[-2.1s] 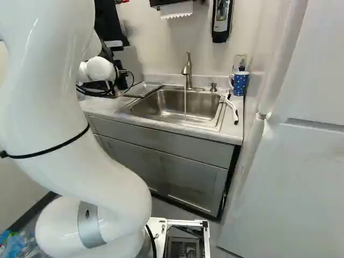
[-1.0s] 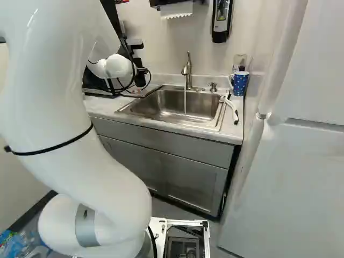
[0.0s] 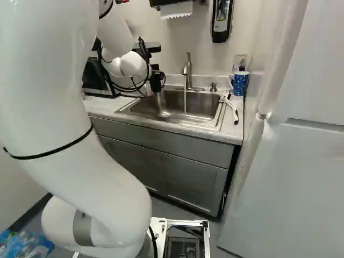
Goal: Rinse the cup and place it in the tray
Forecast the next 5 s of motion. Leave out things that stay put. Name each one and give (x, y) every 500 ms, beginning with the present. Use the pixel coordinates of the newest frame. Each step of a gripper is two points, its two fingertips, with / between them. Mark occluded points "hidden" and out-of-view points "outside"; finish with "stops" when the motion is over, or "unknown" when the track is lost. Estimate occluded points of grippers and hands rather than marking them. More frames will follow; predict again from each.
black cup: (155, 78) (162, 84) (168, 88) (173, 90) (178, 93) (182, 94) (184, 94) (185, 94) (186, 94) stops
gripper: (149, 74)/(162, 76) (156, 79)/(169, 80) (163, 83)/(176, 84) (168, 85)/(181, 86) (173, 87)/(186, 88) (177, 88)/(190, 90) (179, 88)/(192, 90) (179, 89)/(192, 90) (180, 89)/(193, 91) (181, 92)/(193, 94) (181, 92)/(193, 94)

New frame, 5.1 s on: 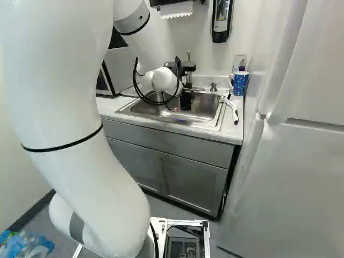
black cup: (186, 97) (186, 97) (186, 97) (186, 97) (186, 97) (186, 97) (186, 97) (186, 97) (186, 97) (183, 97) (177, 97)
gripper: (181, 92)/(193, 94) (181, 92)/(193, 94) (181, 92)/(193, 94) (181, 92)/(193, 94) (181, 92)/(193, 94) (181, 92)/(193, 94) (181, 92)/(193, 94) (181, 92)/(193, 94) (181, 92)/(193, 94) (178, 93)/(191, 95) (171, 93)/(184, 95)

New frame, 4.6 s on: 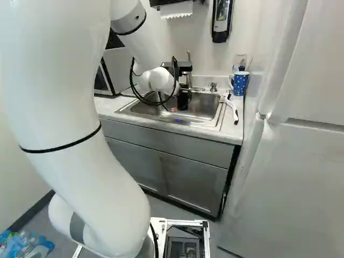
black cup: (183, 97) (175, 97) (167, 95) (163, 89) (161, 83) (159, 79) (158, 75) stops
gripper: (177, 93)/(190, 95) (170, 94)/(182, 95) (162, 90)/(175, 92) (157, 84)/(170, 86) (155, 79)/(169, 80) (154, 74)/(167, 75) (152, 69)/(166, 71) (152, 68)/(165, 70) (153, 67)/(165, 72) (155, 66)/(165, 73) (157, 65)/(165, 74)

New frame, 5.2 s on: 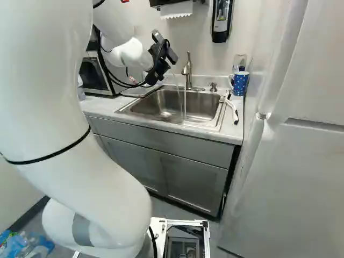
gripper: (157, 65)/(166, 75) (160, 65)/(166, 76) (163, 66)/(166, 78) (166, 66)/(165, 79) (166, 68)/(164, 80) (167, 69)/(163, 81) (167, 70)/(163, 81) (167, 70)/(162, 82) (167, 70)/(162, 82) (166, 68)/(164, 80) (164, 65)/(166, 78)

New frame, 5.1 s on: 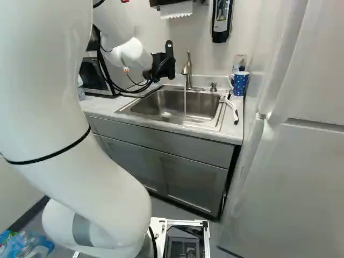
black cup: (160, 73) (159, 73) (158, 73) (157, 73) (157, 73) (157, 73) (157, 73) (155, 72) (150, 72) (144, 72) (139, 72)
gripper: (164, 64)/(166, 77) (161, 64)/(166, 76) (159, 64)/(166, 75) (156, 64)/(166, 73) (154, 66)/(166, 73) (152, 67)/(165, 71) (152, 68)/(165, 69) (150, 68)/(163, 69) (145, 67)/(158, 69) (138, 68)/(151, 69) (134, 69)/(147, 70)

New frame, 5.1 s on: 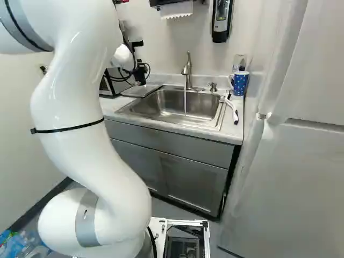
black cup: (139, 73) (139, 75) (140, 78) (141, 82) stops
gripper: (133, 69)/(146, 70) (133, 70)/(146, 72) (134, 74)/(147, 75) (135, 77)/(148, 79) (134, 78)/(150, 80) (131, 76)/(154, 79) (130, 71)/(153, 74) (130, 66)/(152, 69) (129, 61)/(152, 63) (131, 54)/(154, 57) (138, 50)/(160, 53)

